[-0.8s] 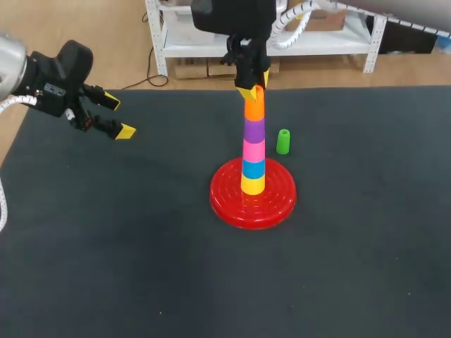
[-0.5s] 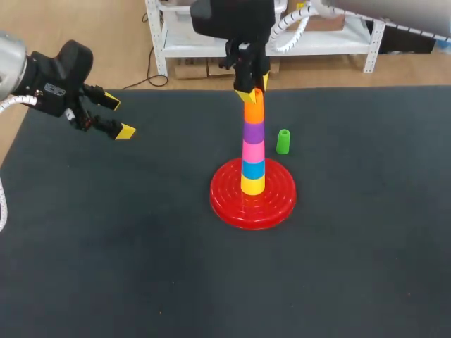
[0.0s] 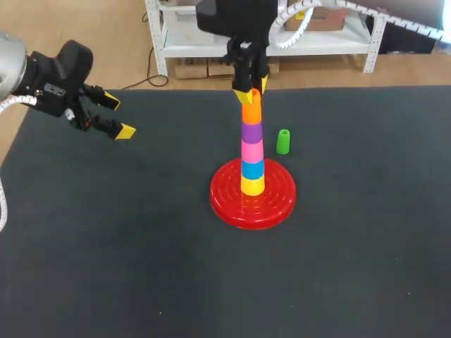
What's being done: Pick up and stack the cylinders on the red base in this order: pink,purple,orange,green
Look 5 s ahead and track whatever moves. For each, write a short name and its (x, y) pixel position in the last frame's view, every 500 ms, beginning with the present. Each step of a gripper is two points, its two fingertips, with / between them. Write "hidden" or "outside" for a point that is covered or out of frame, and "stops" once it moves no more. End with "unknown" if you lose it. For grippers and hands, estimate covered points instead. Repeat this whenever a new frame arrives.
green cylinder: (283, 142) (283, 142) (283, 142) (283, 142) (283, 142) (283, 142) (284, 133) (286, 110) (283, 78) (271, 73) (264, 82)
robot's right gripper: (250, 102)/(258, 95) (272, 76)/(302, 60) (281, 118)/(314, 103) (279, 133)/(310, 120) (272, 141)/(303, 127) (281, 136)/(295, 130) (278, 139)/(292, 133) (284, 133)/(292, 129) (281, 72)/(289, 68) (266, 54)/(274, 48) (257, 76)/(265, 68)

